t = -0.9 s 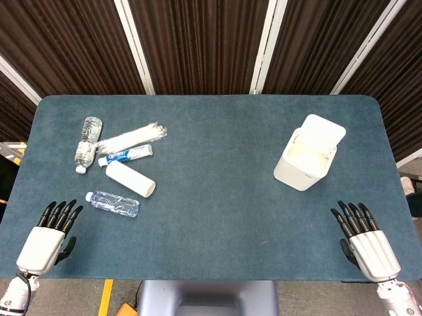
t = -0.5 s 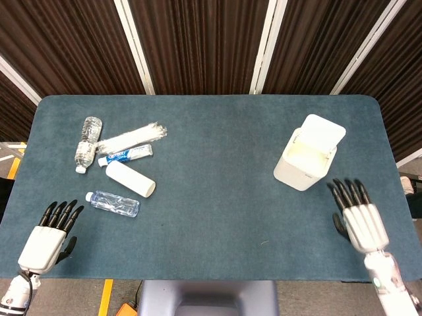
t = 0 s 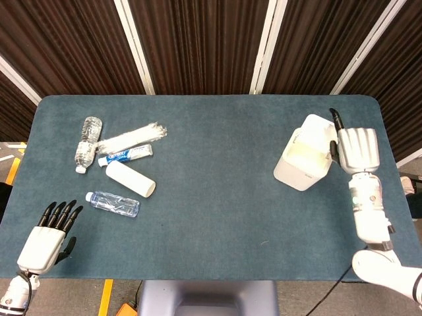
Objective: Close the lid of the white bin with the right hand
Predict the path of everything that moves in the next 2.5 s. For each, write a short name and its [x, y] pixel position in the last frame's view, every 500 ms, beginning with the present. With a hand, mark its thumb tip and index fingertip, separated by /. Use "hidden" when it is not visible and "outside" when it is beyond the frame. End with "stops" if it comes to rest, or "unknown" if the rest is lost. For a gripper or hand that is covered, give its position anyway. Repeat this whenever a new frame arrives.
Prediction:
white bin lid: [321, 134] [321, 134] [318, 135] [312, 148] [310, 151] [310, 152]
right robot hand: [332, 142]/[331, 109] [333, 136]/[333, 110] [329, 146]/[326, 123] [320, 170]/[314, 149] [318, 176]/[310, 148] [340, 220]/[330, 189]

